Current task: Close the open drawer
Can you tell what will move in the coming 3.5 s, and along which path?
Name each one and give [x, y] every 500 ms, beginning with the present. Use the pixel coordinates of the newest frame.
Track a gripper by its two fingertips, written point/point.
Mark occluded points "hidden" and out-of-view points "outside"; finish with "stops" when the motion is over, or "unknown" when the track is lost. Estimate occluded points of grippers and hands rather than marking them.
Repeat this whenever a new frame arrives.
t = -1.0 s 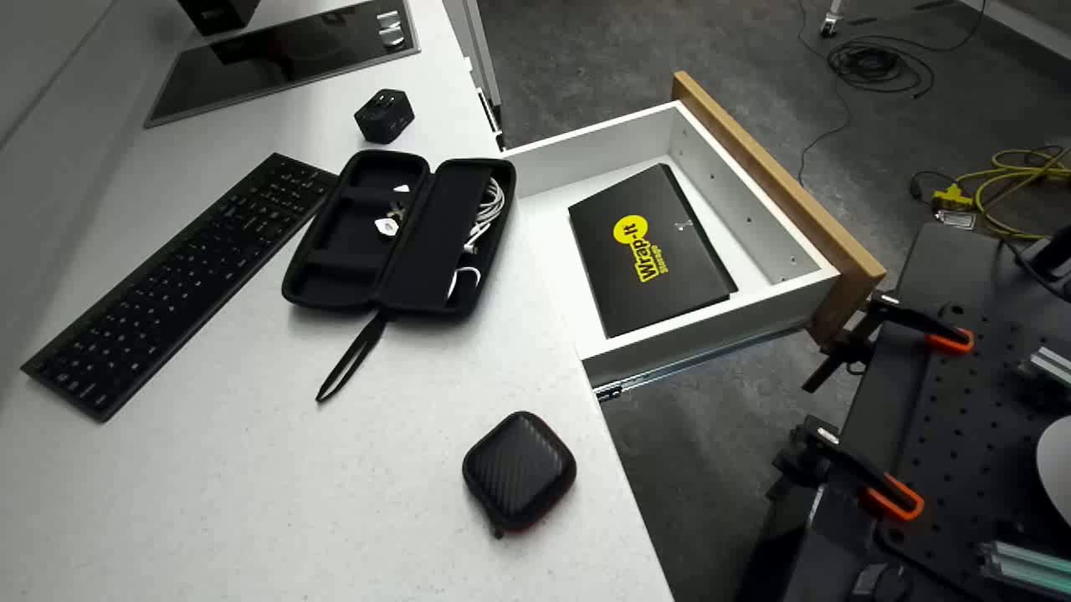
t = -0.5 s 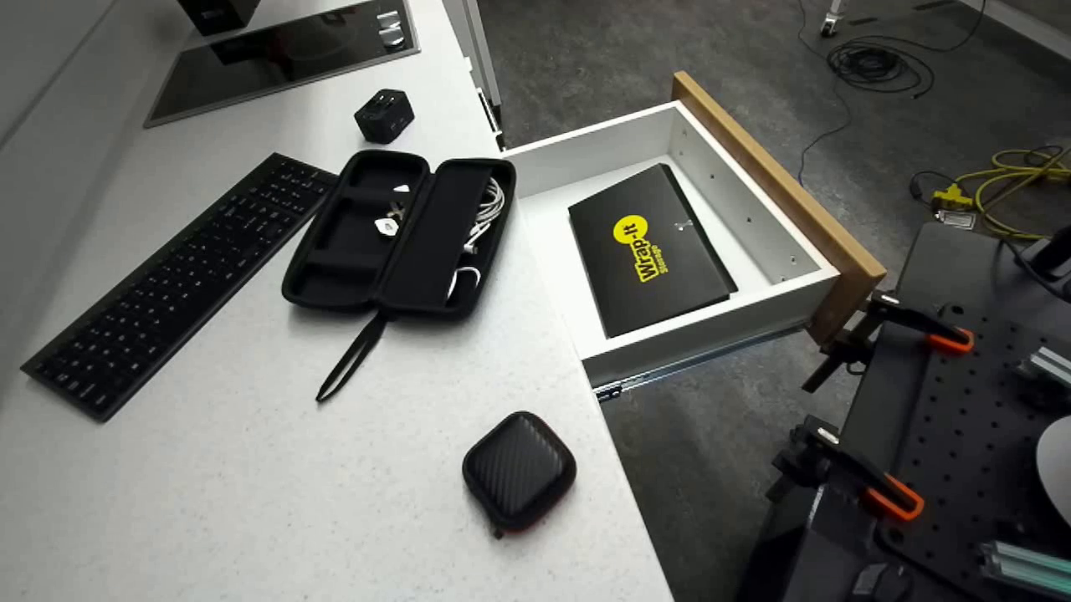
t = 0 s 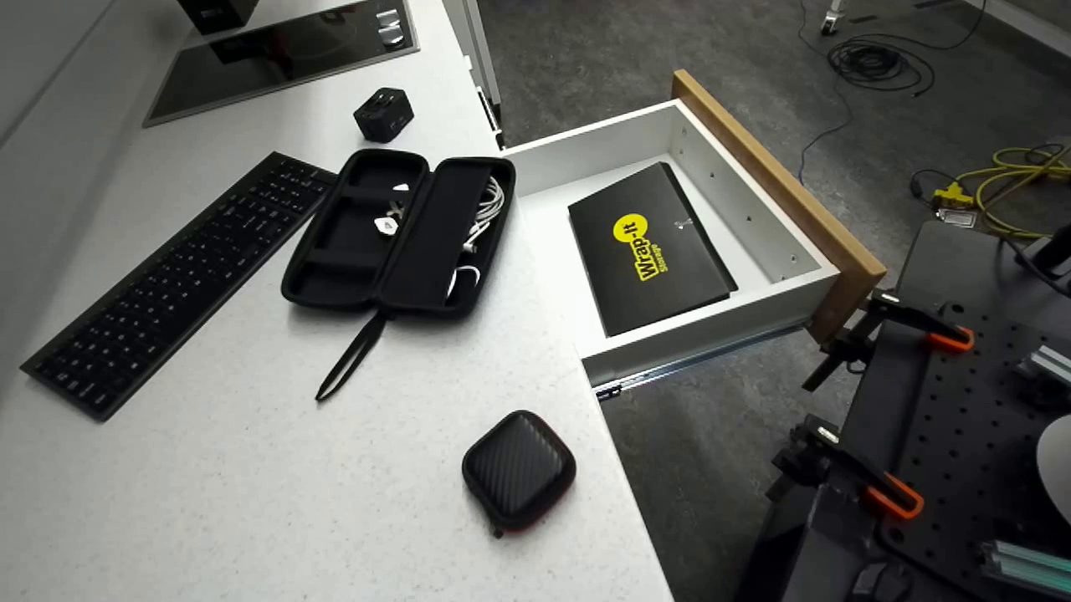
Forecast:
white drawer with wooden front: [676, 236] [676, 236] [676, 236] [676, 236] [669, 238] [640, 247] [592, 261] [544, 275]
black Wrap-It box with yellow logo: [649, 249] [649, 249] [649, 249] [649, 249] [643, 252] [613, 261] [564, 275] [515, 289]
robot gripper: outside [791, 81]/[855, 59] [786, 109]/[851, 86] [768, 109]/[833, 89] [744, 147]/[806, 135] [700, 175]/[760, 170] [658, 185]/[717, 183] [615, 194]/[674, 196]

